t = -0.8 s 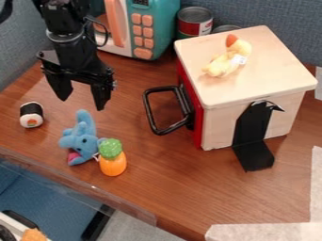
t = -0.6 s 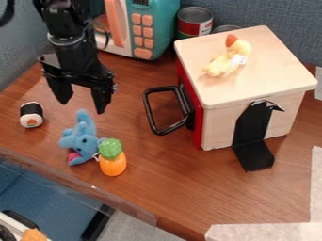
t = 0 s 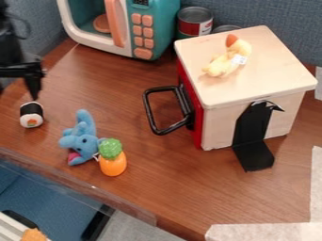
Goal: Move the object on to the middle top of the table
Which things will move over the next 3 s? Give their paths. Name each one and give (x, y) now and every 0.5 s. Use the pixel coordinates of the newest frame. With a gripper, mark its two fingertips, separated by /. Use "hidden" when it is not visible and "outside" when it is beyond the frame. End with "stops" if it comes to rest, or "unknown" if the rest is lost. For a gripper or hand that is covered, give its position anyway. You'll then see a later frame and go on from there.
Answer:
toy sushi roll: (32, 115) (31, 115) (27, 116) (24, 109) (56, 84) (104, 74) (114, 84)
black robot gripper: (0, 96)/(35, 100) (1, 110)/(26, 110) (4, 124)/(38, 121) (11, 119)/(36, 117) (47, 94)/(68, 92) (95, 83)/(115, 83) (95, 92)/(125, 94)

